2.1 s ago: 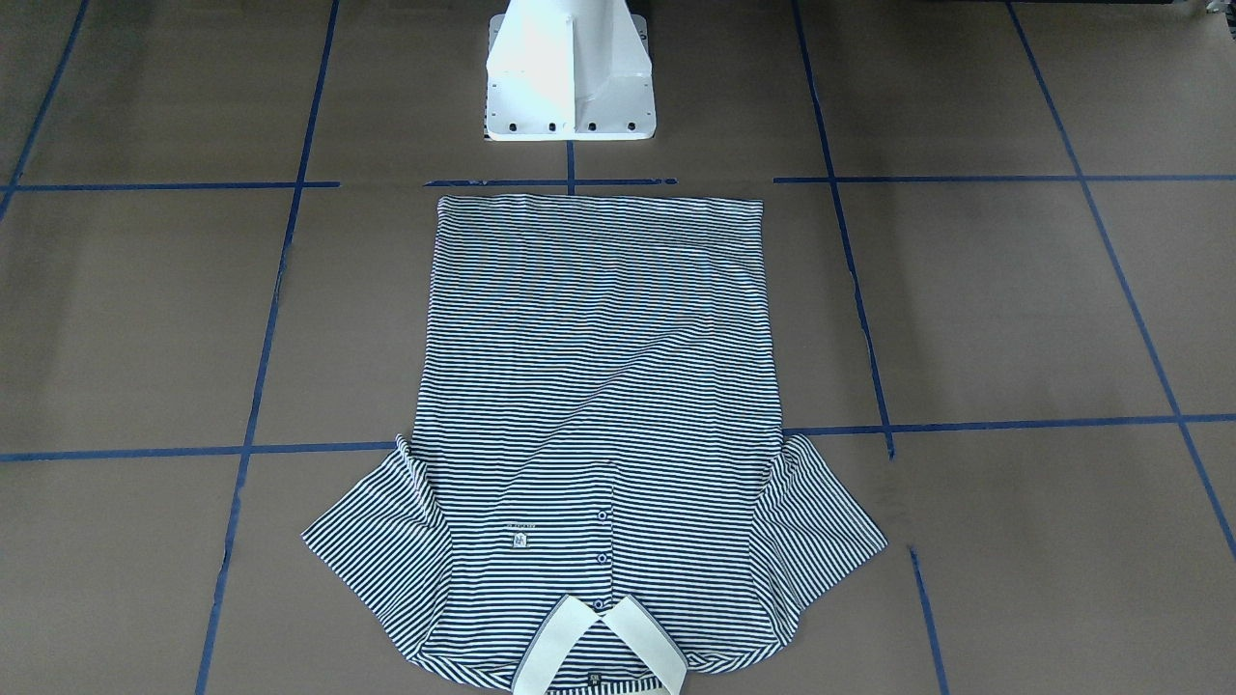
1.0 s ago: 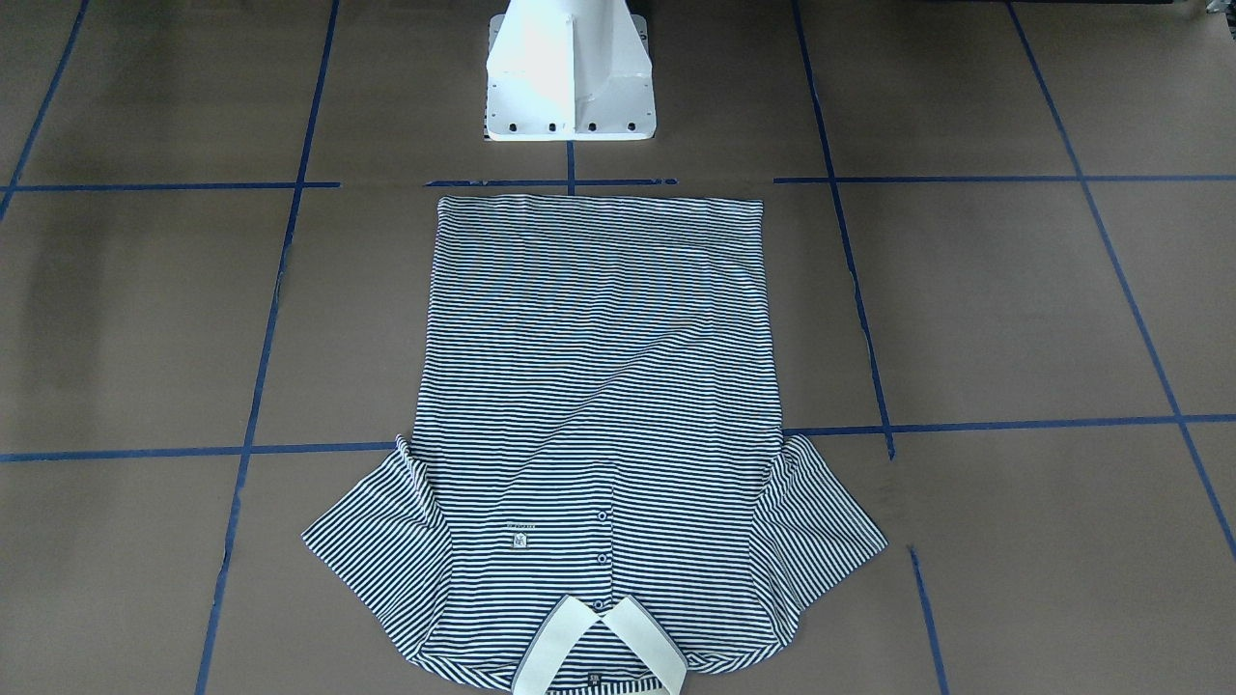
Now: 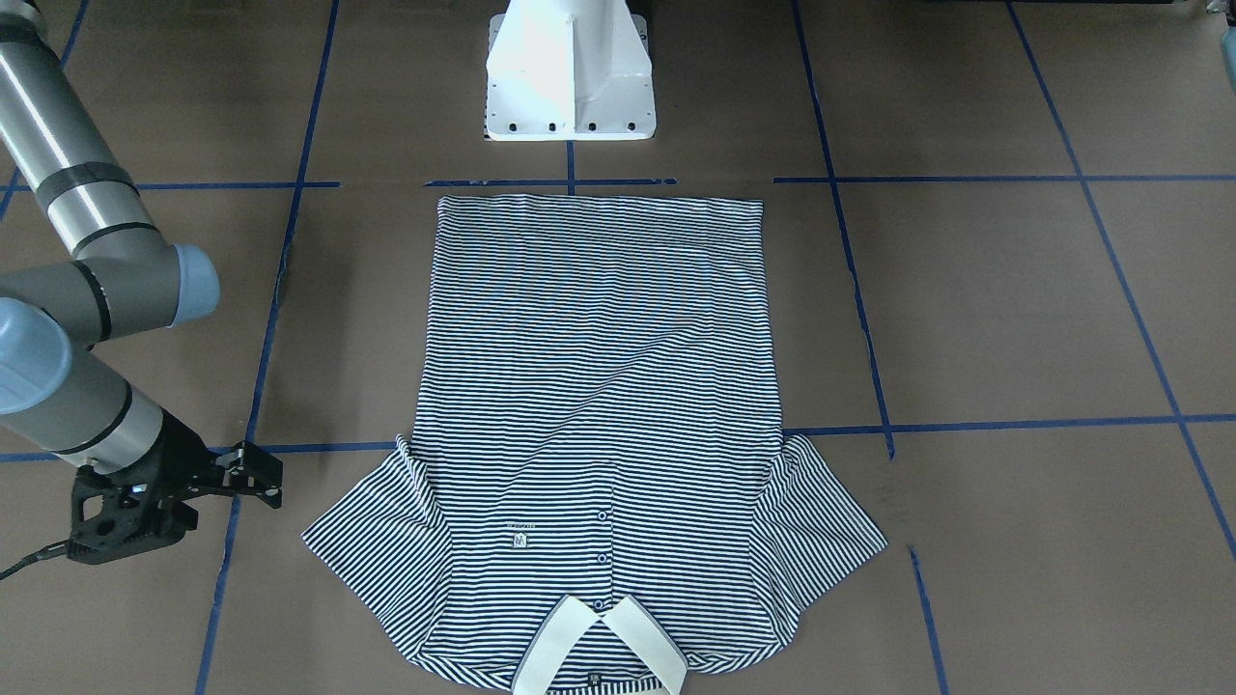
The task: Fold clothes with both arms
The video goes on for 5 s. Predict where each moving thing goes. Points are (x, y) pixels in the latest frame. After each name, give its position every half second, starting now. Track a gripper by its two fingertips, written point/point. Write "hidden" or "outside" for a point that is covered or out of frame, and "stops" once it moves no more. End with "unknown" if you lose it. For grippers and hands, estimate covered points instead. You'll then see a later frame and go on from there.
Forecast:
robot's left gripper: outside outside outside/(1233, 267) outside/(1230, 266) outside/(1220, 262) outside/(1218, 261) outside/(1218, 260) outside/(1210, 255) stops
robot's right gripper: (273, 503)/(195, 524) (323, 525)/(248, 544) (353, 520)/(281, 537) (357, 515)/(290, 529) (354, 521)/(302, 531) (351, 528)/(307, 537) (339, 532)/(323, 536) (344, 530)/(299, 540) (337, 533)/(295, 541) (320, 538)/(316, 539) (340, 534)/(340, 534)

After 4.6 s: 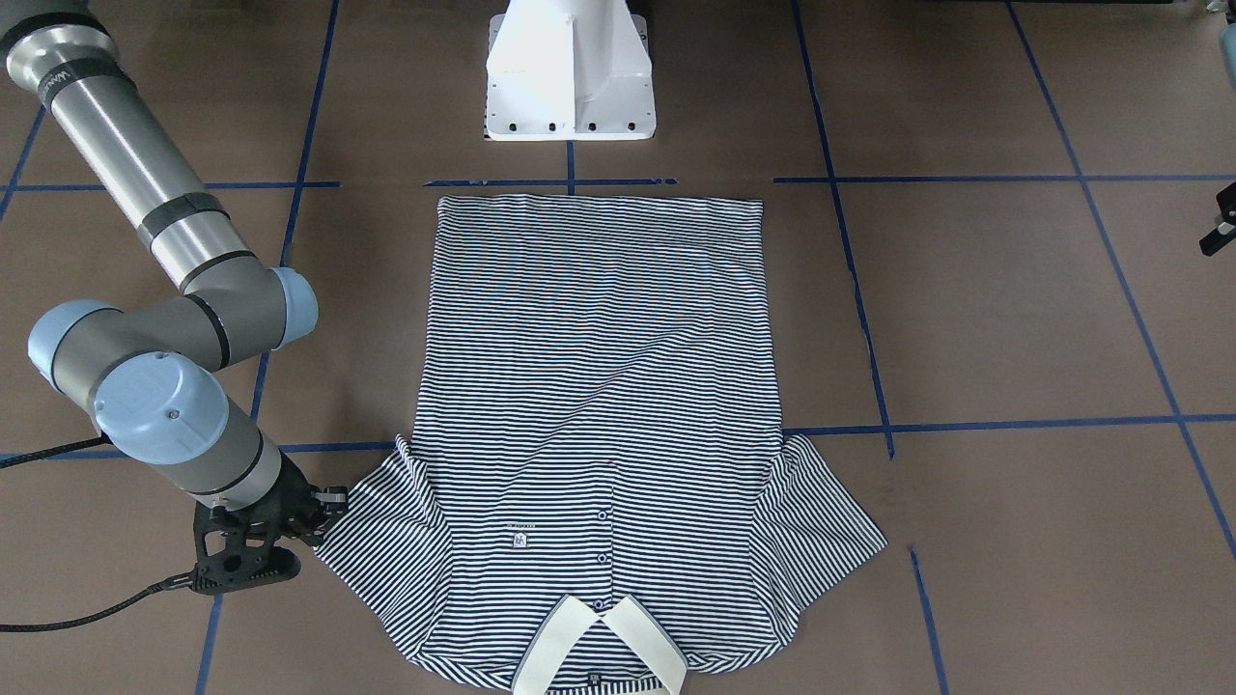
robot's left gripper: outside/(1208, 254) outside/(1209, 255) outside/(1209, 257) outside/(1208, 257) outside/(1204, 253) outside/(1179, 269) (1086, 381)/(1006, 363) (958, 473)/(885, 481) (918, 523)/(851, 534) (905, 533)/(840, 544) (894, 541)/(840, 549)
robot's right gripper: (319, 539)/(319, 539) (348, 530)/(348, 530) (405, 500)/(404, 501) (490, 537)/(489, 537) (523, 558)/(513, 560) (553, 530)/(485, 546) (466, 432)/(381, 443) (367, 368)/(279, 390) (343, 354)/(257, 379) stops

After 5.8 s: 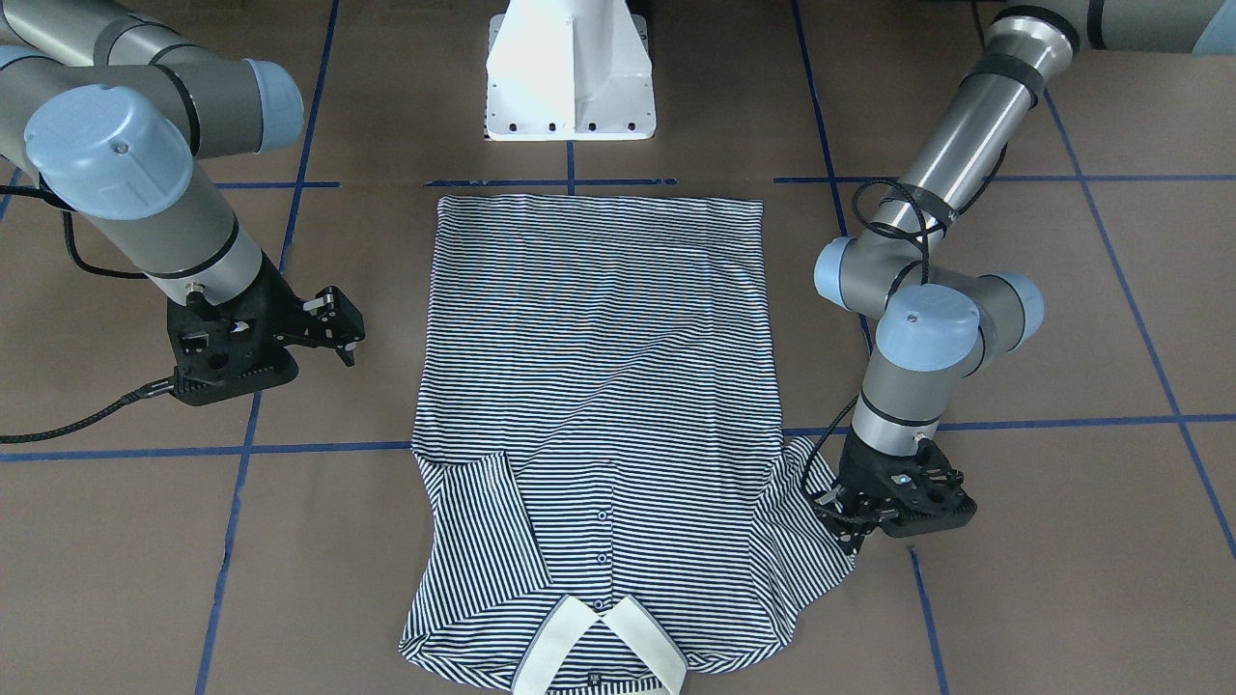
robot's left gripper: (846, 553)/(844, 553) (728, 530)/(726, 531) (680, 503)/(664, 511) (686, 481)/(628, 502) (737, 375)/(669, 384) (789, 304)/(718, 305) (789, 297)/(718, 297) (784, 294)/(714, 295) (782, 294)/(712, 295) (771, 291)/(701, 290) (799, 260)/(736, 266)
robot's right gripper: (348, 360)/(263, 382) (345, 362)/(261, 383) (345, 363)/(260, 384) (350, 360)/(265, 379) (417, 284)/(343, 288) (473, 201)/(412, 200) (474, 205)/(415, 200) (473, 212)/(417, 206) (468, 209)/(435, 206) (454, 205)/(453, 205) (457, 199)/(455, 199)

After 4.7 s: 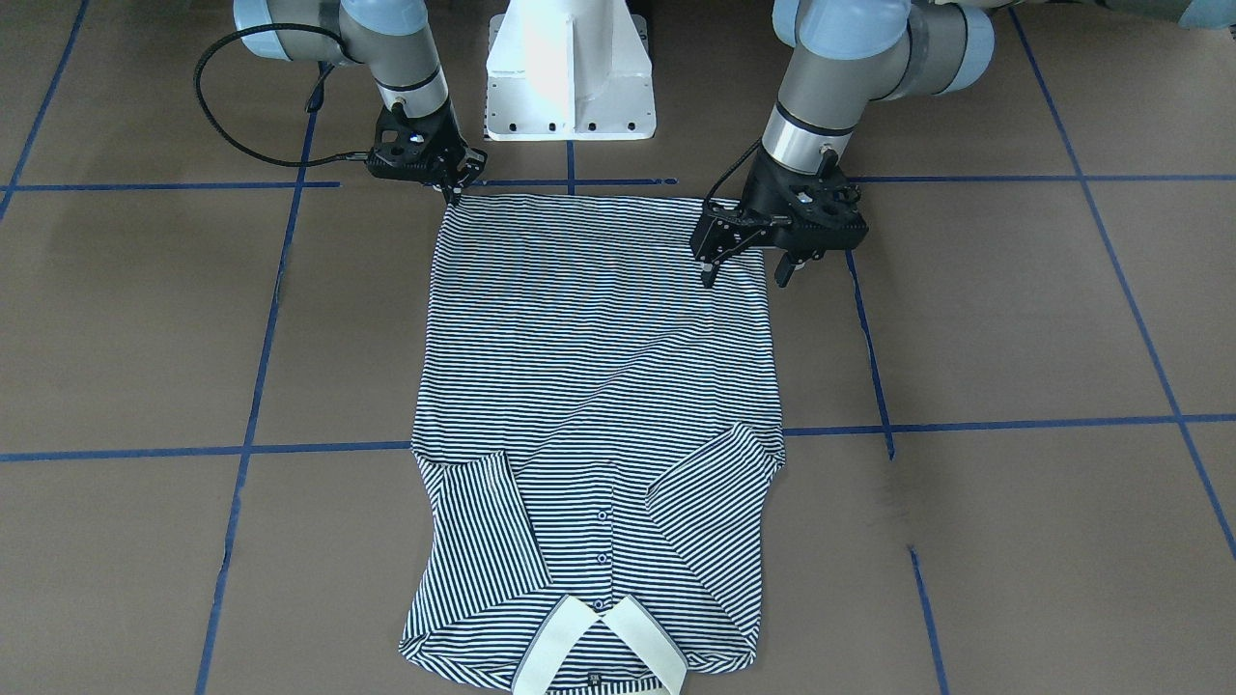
striped polo shirt: (597, 444) (597, 444) (597, 443) (597, 442) (597, 442) (597, 440) (594, 432) (588, 378) (581, 324) (591, 363) (601, 403)
robot's left gripper: (776, 285)/(708, 286) (790, 224)/(734, 234) (767, 194)/(718, 211) (771, 198)/(726, 216) (762, 204)/(733, 217) (741, 207)/(740, 208) (730, 187)/(729, 188) (696, 107)/(695, 107) (698, 79)/(696, 79) (726, 137)/(724, 137) (751, 262)/(750, 263)
robot's right gripper: (456, 202)/(455, 202) (457, 197)/(456, 197) (459, 195)/(459, 195) (460, 194)/(459, 194) (460, 193)/(459, 193) (457, 194)/(455, 194) (438, 189)/(437, 189) (420, 132)/(419, 132) (402, 100)/(401, 100) (394, 224)/(392, 224) (414, 365)/(412, 366)

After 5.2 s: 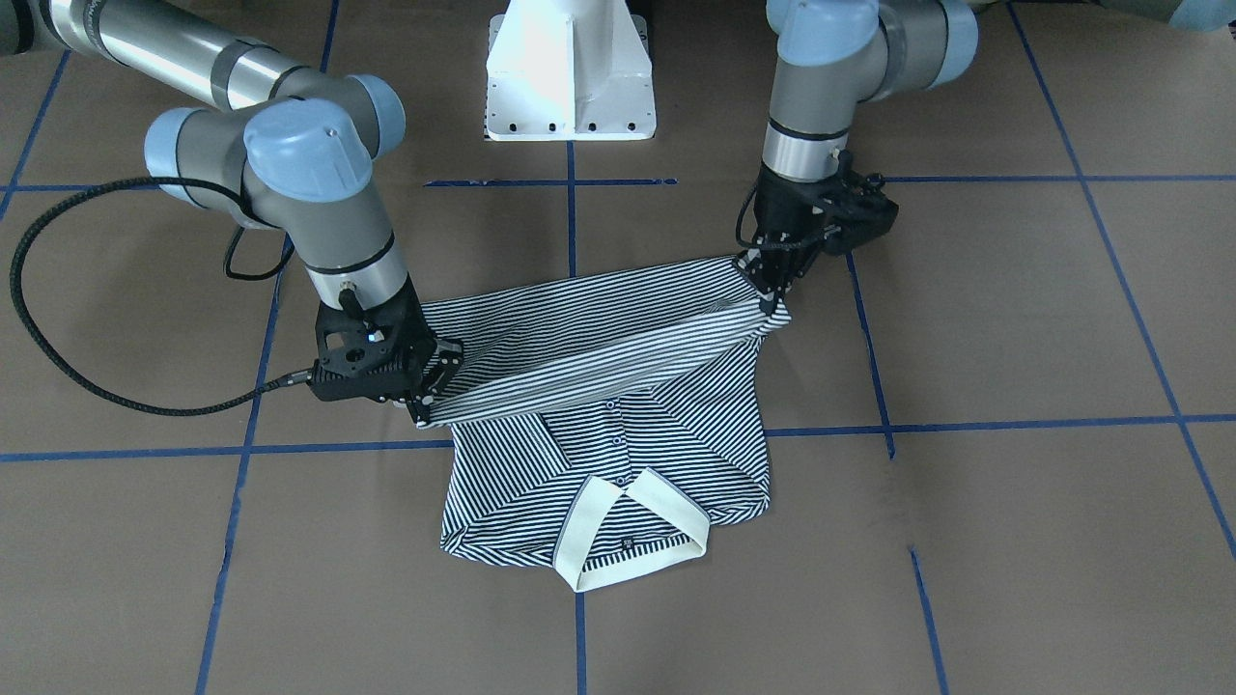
striped polo shirt: (605, 417) (606, 426) (606, 432) (605, 435) (605, 435) (605, 436) (605, 436) (605, 436) (605, 436) (591, 425) (571, 409)
robot's left gripper: (768, 313)/(767, 313) (799, 417)/(798, 418) (805, 455)/(804, 456) (793, 460)/(792, 461) (797, 463)/(790, 468) (839, 446)/(792, 474) (839, 401)/(783, 431) (834, 384)/(777, 413) (837, 375)/(780, 403) (834, 373)/(777, 400) (828, 370)/(771, 397)
robot's right gripper: (424, 414)/(422, 415) (435, 506)/(434, 507) (412, 551)/(410, 551) (418, 556)/(416, 557) (439, 539)/(420, 541) (465, 474)/(391, 488) (457, 383)/(390, 389) (462, 363)/(399, 368) (457, 366)/(408, 370) (431, 370)/(428, 370) (416, 344)/(415, 344)

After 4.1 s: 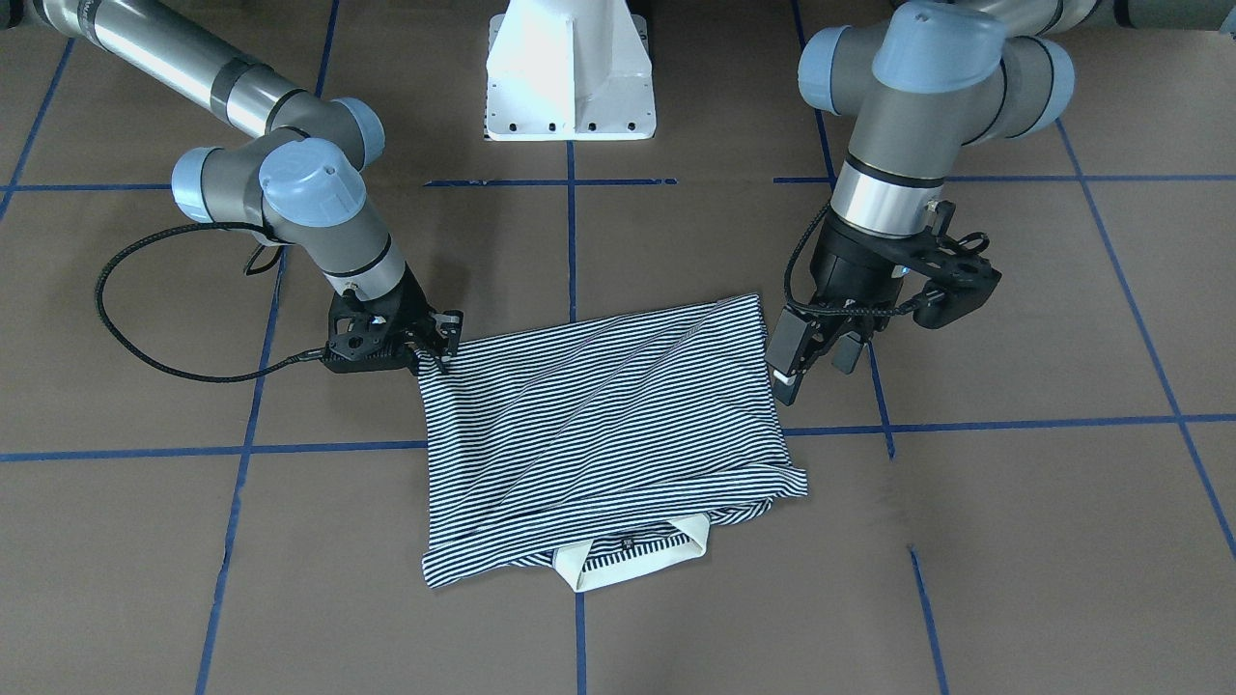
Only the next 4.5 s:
striped polo shirt: (605, 436) (585, 420) (565, 404) (524, 363) (452, 284) stops
robot's left gripper: (838, 374)/(782, 402) (831, 372)/(774, 399) (827, 371)/(770, 397) (823, 370)/(765, 395) (797, 353)/(738, 376) (712, 289)/(658, 312) (659, 218)/(613, 246) (653, 209)/(611, 236) (653, 221)/(614, 248) (647, 227)/(616, 249)
robot's right gripper: (451, 368)/(415, 371) (426, 368)/(426, 368) (411, 328)/(411, 328) (362, 240)/(361, 240) (331, 136)/(330, 136) (363, 140)/(324, 143) (366, 163)/(302, 168) stops

